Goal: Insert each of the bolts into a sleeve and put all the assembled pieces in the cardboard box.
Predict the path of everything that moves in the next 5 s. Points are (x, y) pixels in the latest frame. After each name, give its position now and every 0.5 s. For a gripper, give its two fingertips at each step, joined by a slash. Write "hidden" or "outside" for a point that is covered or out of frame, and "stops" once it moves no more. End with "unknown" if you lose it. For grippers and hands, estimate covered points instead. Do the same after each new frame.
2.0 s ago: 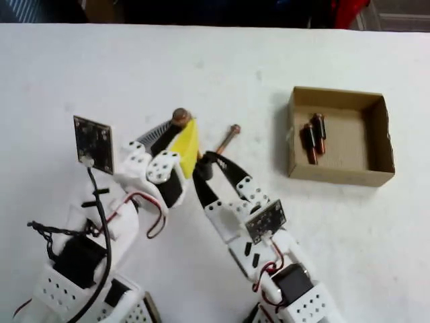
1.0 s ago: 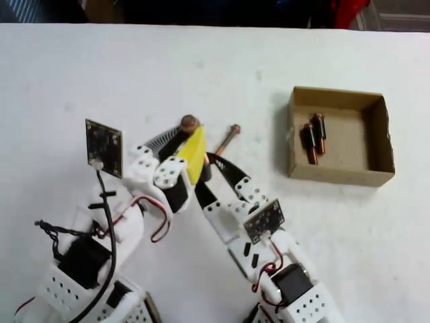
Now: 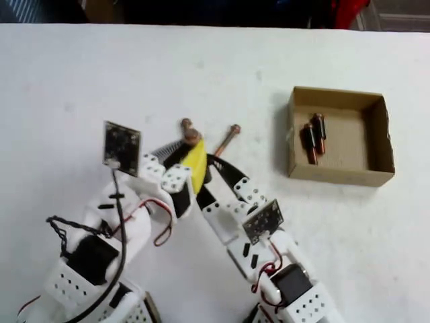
copper bolt: (194, 147) (200, 157) (206, 164) (210, 166) (216, 165) (228, 173) (249, 172) (267, 158) (277, 150) hidden hidden
black sleeve: (204, 171) (205, 170) (207, 168) (210, 167) (216, 166) (228, 175) (249, 174) (267, 159) (277, 150) hidden hidden
left gripper: (186, 141)/(202, 140) (190, 151)/(209, 151) (193, 148)/(231, 160) (183, 144)/(229, 160) (138, 139)/(187, 151) (129, 159)/(164, 167) (124, 170)/(139, 169) (122, 173)/(136, 173) (119, 175)/(132, 176) (115, 176)/(127, 177) (111, 177)/(122, 178)
right gripper: (196, 170)/(207, 157) (197, 169)/(210, 155) (198, 166)/(213, 153) (200, 164)/(216, 152) (206, 160)/(222, 149) (217, 169)/(234, 159) (239, 168)/(255, 159) (257, 155)/(273, 147) (276, 147)/(292, 141) (299, 146)/(314, 143) (321, 146)/(337, 144)

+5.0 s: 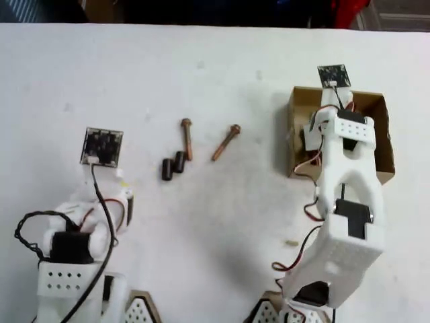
right gripper: (321, 146)/(337, 144) (319, 146)/(338, 144) (318, 145)/(339, 144) (317, 137)/(339, 135) (318, 122)/(339, 120) (318, 107)/(339, 105) (318, 104)/(339, 102) (318, 104)/(339, 102) (318, 104)/(339, 102) (318, 104)/(344, 97) (315, 109)/(362, 85)

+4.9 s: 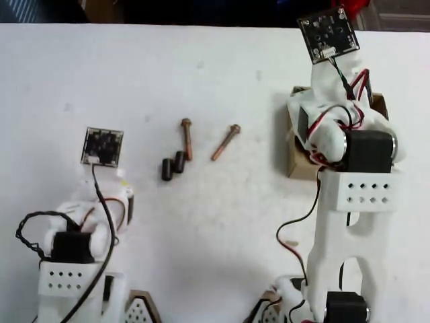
left gripper: (111, 176)/(122, 178) (111, 176)/(122, 178) (111, 176)/(122, 178) (111, 176)/(122, 178) (111, 176)/(122, 178) (111, 176)/(122, 178) (106, 177)/(118, 178) (94, 180)/(106, 181) (83, 185)/(94, 185) (71, 190)/(82, 189) (64, 193)/(75, 192)
right gripper: (318, 104)/(365, 79) (305, 126)/(349, 107) (293, 147)/(332, 134) (279, 157)/(314, 147) (261, 148)/(292, 139) (237, 142)/(264, 134) (211, 144)/(236, 135) (189, 148)/(213, 139) (182, 153)/(204, 144) (175, 158)/(196, 149) (170, 163)/(191, 154)

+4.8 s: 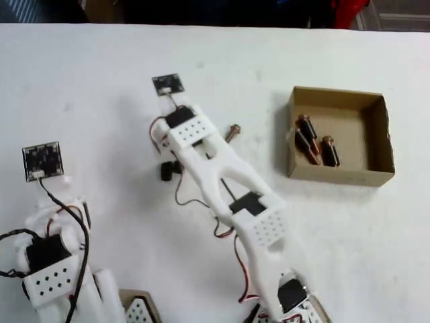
black sleeve: (179, 162) (176, 166) (174, 169) (174, 169) (173, 169) hidden hidden hidden (184, 166) (192, 142) (200, 119)
black sleeve: (166, 170) (165, 170) (164, 170) (163, 170) (161, 171) (155, 172) (150, 172) stops
right gripper: (171, 161)/(191, 152) (170, 164)/(190, 157) (169, 166)/(190, 161) (169, 166)/(190, 160) (167, 167)/(189, 159) (163, 167)/(186, 160) (161, 168)/(185, 161) (168, 167)/(188, 161) (175, 166)/(190, 161) (184, 147)/(200, 139) (193, 128)/(210, 117)

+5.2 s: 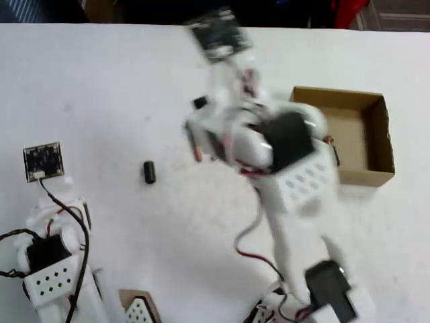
black sleeve: (204, 110) (237, 127) (270, 144) (265, 164) (271, 175) (289, 174) (298, 172) (300, 171) (307, 173) (310, 176) (297, 176)
left gripper: (64, 194)/(75, 192) (64, 194)/(75, 192) (64, 194)/(75, 192) (64, 194)/(75, 192) (64, 194)/(75, 192) (67, 195)/(78, 194) (72, 197)/(83, 196) (74, 198)/(85, 196) (74, 198)/(85, 196) (76, 198)/(87, 197) (82, 199)/(93, 198)
right gripper: (196, 120)/(214, 108) (228, 136)/(247, 126) (259, 152)/(281, 145) (255, 170)/(274, 162) (261, 178)/(279, 171) (279, 175)/(298, 170) (287, 171)/(307, 168) (289, 170)/(309, 167) (296, 172)/(317, 170) (299, 175)/(321, 172) (287, 176)/(307, 172)

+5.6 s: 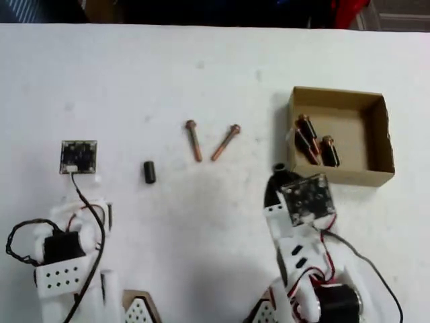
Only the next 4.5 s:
black sleeve: (282, 177) (264, 178) (262, 177) (262, 178) (261, 179) (261, 180) (261, 180) (261, 180) (251, 177) (241, 174)
copper bolt: (194, 141) (194, 141) (194, 141) (194, 141) (194, 141) (194, 141) (194, 141) (194, 141) (187, 142) (180, 144)
left gripper: (89, 199)/(100, 199) (110, 182)/(122, 184) (141, 161)/(153, 164) (169, 140)/(182, 143) (183, 133)/(202, 135) (189, 131)/(214, 132) (184, 131)/(206, 129) (187, 135)/(206, 133) (181, 135)/(198, 135) (176, 135)/(189, 136)
right gripper: (272, 178)/(290, 173) (255, 179)/(272, 174) (253, 179)/(270, 173) (253, 180)/(270, 174) (253, 181)/(269, 175) (253, 182)/(269, 175) (253, 182)/(269, 175) (253, 182)/(269, 175) (243, 179)/(259, 172) (233, 177)/(249, 169)

